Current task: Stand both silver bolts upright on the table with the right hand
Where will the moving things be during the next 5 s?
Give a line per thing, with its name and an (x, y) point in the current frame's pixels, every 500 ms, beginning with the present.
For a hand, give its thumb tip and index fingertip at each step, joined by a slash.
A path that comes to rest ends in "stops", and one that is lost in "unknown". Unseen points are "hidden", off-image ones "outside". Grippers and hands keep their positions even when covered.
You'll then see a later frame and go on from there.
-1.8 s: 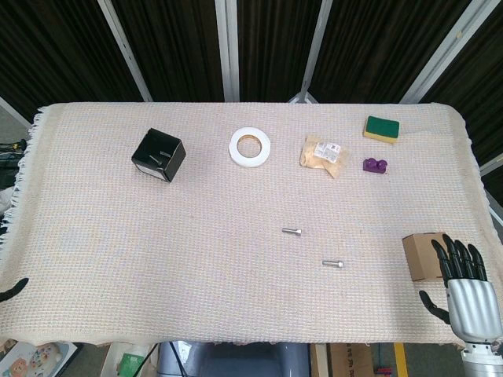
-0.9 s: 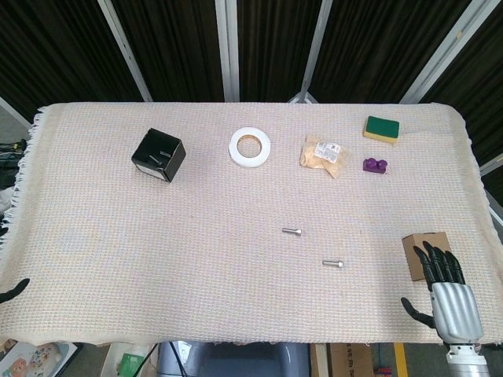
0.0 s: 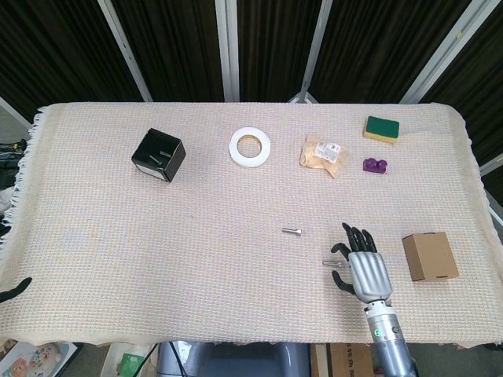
silver bolt: (333, 263) (333, 263) (333, 263) (333, 263) (333, 263) (332, 265) (331, 265) (328, 263) (324, 260) (325, 257) (333, 252)
right robot hand: (334, 272)/(332, 251) (321, 265)/(320, 249) (325, 268)/(325, 253) (328, 269)/(329, 257) (327, 268)/(328, 260) (326, 267)/(328, 262) (325, 268)/(325, 262) (321, 265)/(321, 259) (320, 263)/(321, 256) (323, 260)/(324, 253) (331, 256)/(333, 250)

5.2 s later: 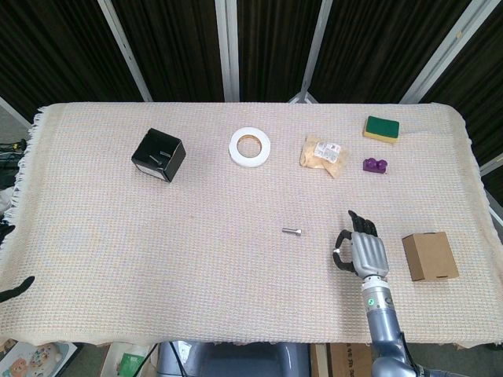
right robot hand: (335, 254)/(337, 248) (340, 254)/(342, 248) (342, 254)/(345, 248) (343, 255)/(346, 250) (344, 256)/(346, 247) (339, 257)/(342, 224) (312, 251)/(313, 211) (291, 245)/(292, 213) (288, 239)/(290, 219) (286, 235)/(288, 224) (285, 233)/(287, 226)

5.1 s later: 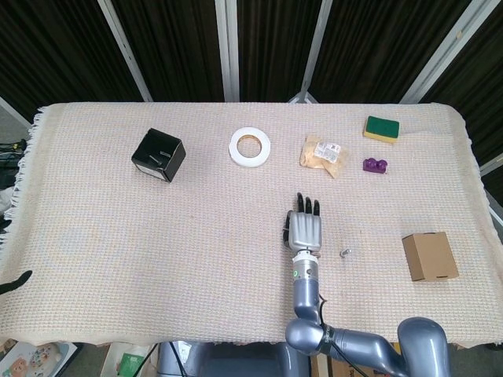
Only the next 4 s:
right robot hand: (285, 232)/(287, 226) (283, 232)/(284, 226) (282, 230)/(284, 224) (282, 229)/(284, 224) (282, 229)/(283, 223) (283, 229)/(285, 221) (284, 229)/(286, 217) (284, 229)/(286, 198) (360, 253)/(362, 213)

